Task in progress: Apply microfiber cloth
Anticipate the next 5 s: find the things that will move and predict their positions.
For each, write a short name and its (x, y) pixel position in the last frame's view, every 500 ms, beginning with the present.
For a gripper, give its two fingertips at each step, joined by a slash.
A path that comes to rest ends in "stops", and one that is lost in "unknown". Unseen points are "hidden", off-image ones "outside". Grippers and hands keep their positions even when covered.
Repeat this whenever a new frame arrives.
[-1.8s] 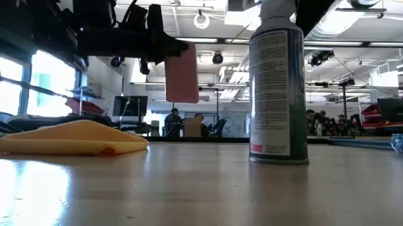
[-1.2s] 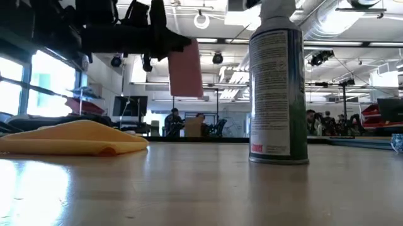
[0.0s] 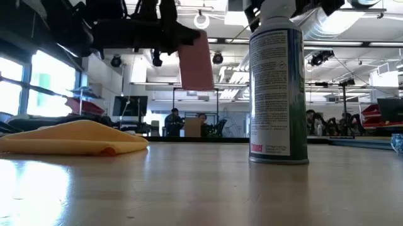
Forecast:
pink smartphone: (195, 60) (200, 62) (206, 61) (213, 54) (216, 52) (220, 63) (226, 77) (223, 61) (206, 60) (223, 67) (208, 62)
left gripper: (200, 34)/(198, 38) (206, 37)/(204, 41) (209, 37)/(207, 41) (212, 32)/(210, 35) (214, 32)/(211, 34) (217, 43)/(214, 45) (223, 56)/(219, 58) (217, 40)/(214, 43) (206, 36)/(203, 40) (224, 43)/(221, 46) (218, 44)/(215, 44)

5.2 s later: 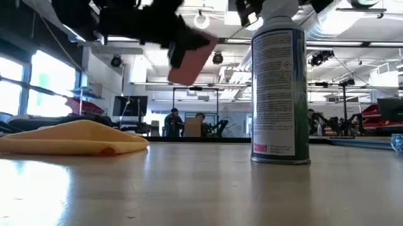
pink smartphone: (193, 57) (183, 82) (194, 80) (203, 73) (210, 64) (218, 58) (224, 62) (230, 66) (228, 67) (215, 62) (206, 58)
left gripper: (210, 43)/(207, 41) (191, 88)/(193, 80) (208, 88)/(210, 82) (216, 81)/(219, 75) (222, 72)/(225, 65) (228, 66)/(231, 59) (235, 70)/(239, 63) (242, 75)/(246, 67) (239, 75)/(242, 68) (227, 71)/(230, 65) (217, 68)/(221, 61)

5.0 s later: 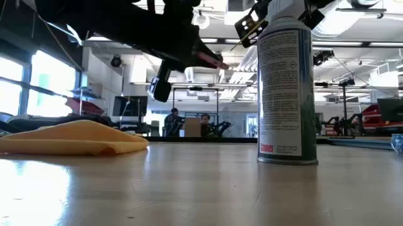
pink smartphone: (206, 58) (224, 66) (228, 71) (230, 75) (230, 73) (228, 68) (224, 65) (217, 61) (197, 73) (175, 70) (161, 51)
left gripper: (217, 68)/(221, 61) (232, 74)/(235, 65) (236, 78)/(240, 69) (238, 83)/(243, 73) (237, 81)/(242, 71) (234, 76)/(239, 67) (237, 70)/(240, 62) (235, 61)/(236, 53) (224, 60)/(223, 54) (206, 44)/(204, 41) (206, 8)/(203, 11)
right gripper: (286, 21)/(283, 0) (286, 21)/(283, 0) (286, 21)/(283, 0) (286, 21)/(283, 0) (285, 21)/(282, 0) (284, 21)/(281, 0) (283, 21)/(280, 0) (279, 10)/(276, 0) outside outside (333, 91)/(313, 81)

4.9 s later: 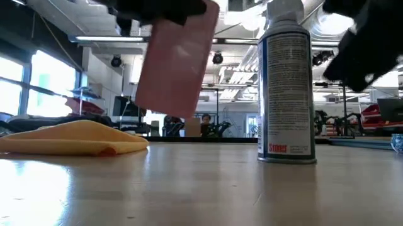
pink smartphone: (177, 55) (96, 35) (16, 16) (25, 9) (129, 35) hidden hidden hidden hidden hidden hidden
green and white spray can: (286, 82) (256, 89) (226, 96) (207, 102) stops
right gripper: (348, 87)/(324, 75) (275, 108)/(268, 102) (203, 130)/(211, 129) (180, 132)/(186, 130) (255, 71)/(248, 62) (226, 25)/(226, 18) (205, 5)/(209, 0) (189, 2)/(194, 0) (185, 13)/(191, 12) (200, 45)/(205, 43) (215, 78)/(219, 74)

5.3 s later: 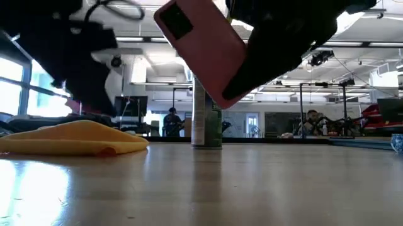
pink smartphone: (207, 48) (205, 44) (202, 40) (187, 46) (178, 38) (176, 20) (177, 14) (177, 15) (176, 13) (176, 12) (175, 22)
orange microfiber cloth: (74, 139) (86, 135) (99, 95) (131, 37) (136, 24) (123, 9) (147, 18) (158, 7) (148, 1) (132, 3) (151, 20)
left gripper: (115, 117)/(104, 113) (116, 114)/(109, 113) (128, 72)/(123, 73) (165, 6)/(159, 8) outside outside outside outside outside outside outside
right gripper: (224, 97)/(228, 92) (217, 90)/(221, 86) (209, 84)/(214, 79) (181, 68)/(183, 59) (160, 42)/(162, 32) (154, 17)/(157, 9) (154, 12)/(157, 4) (154, 12)/(157, 4) (154, 10)/(157, 2) (154, 8)/(157, 1) (153, 19)/(156, 11)

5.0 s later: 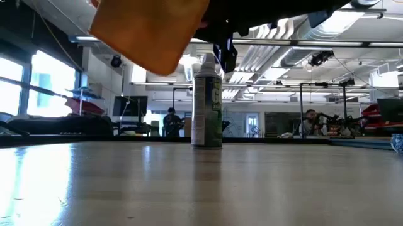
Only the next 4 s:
pink smartphone: (175, 22) (177, 12) (178, 11) (179, 14) (180, 18) (181, 23) (181, 28) (182, 35) (187, 46)
orange microfiber cloth: (151, 20) (133, 6) (128, 4) (125, 5) (137, 17) (149, 29) (155, 31) (155, 22) (167, 36)
right gripper: (153, 19)/(156, 11) (155, 7)/(159, 2) (156, 6)/(159, 1) (156, 9)/(159, 2) (156, 14)/(160, 6) (157, 19)/(161, 11) (158, 25)/(161, 16) (160, 34)/(163, 25) (165, 46)/(168, 36)

